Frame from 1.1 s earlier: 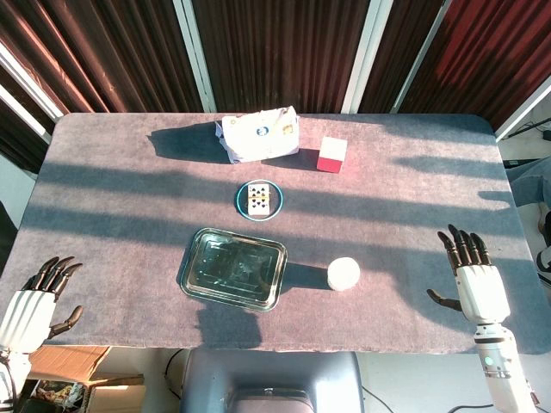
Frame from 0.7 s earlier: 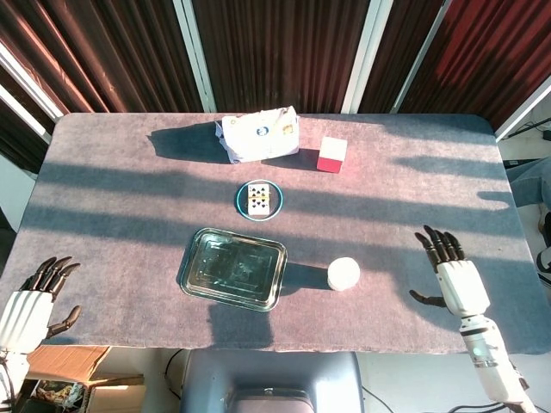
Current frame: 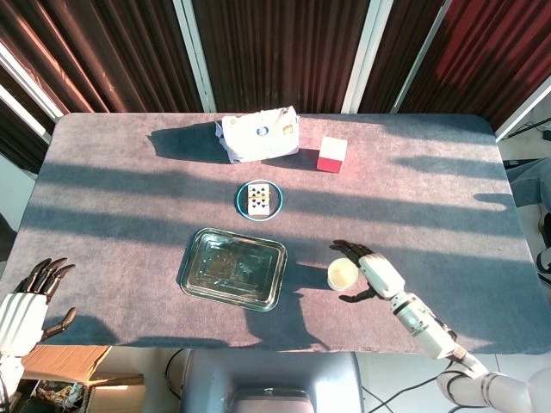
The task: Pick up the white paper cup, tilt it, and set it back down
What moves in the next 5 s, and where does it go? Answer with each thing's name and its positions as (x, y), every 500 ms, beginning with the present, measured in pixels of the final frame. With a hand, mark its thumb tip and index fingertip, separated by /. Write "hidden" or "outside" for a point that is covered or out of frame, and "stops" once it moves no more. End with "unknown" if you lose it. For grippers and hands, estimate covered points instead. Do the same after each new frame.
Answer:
white paper cup: (343, 274) (349, 273) (360, 269) (368, 276) (368, 274) (368, 272) (370, 270) (374, 261) (382, 255) (372, 259) (368, 262)
right robot hand: (339, 297)/(330, 247) (339, 288)/(338, 259) (356, 283)/(348, 256) (368, 285)/(352, 260) (372, 286)/(351, 247) (376, 285)/(358, 241) (382, 279)/(371, 253) (385, 271)/(368, 248) (392, 269)/(364, 250) (383, 274)/(353, 242) (385, 282)/(359, 236)

